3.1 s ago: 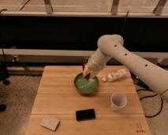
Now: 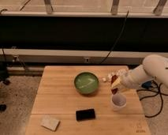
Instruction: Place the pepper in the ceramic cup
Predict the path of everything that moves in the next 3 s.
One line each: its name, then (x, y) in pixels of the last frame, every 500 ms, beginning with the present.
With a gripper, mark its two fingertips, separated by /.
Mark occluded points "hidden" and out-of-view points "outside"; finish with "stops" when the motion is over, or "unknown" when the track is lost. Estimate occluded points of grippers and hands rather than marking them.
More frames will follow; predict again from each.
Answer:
dark red pepper packet: (114, 85) (114, 87) (114, 89) (114, 90) (116, 91) (121, 93) (123, 94)
robot's right gripper: (115, 91)/(114, 90) (115, 93)/(114, 92) (114, 94)/(113, 94) (114, 95)/(113, 95) (117, 96)/(116, 96) (123, 100)/(118, 97) (131, 104)/(115, 94)

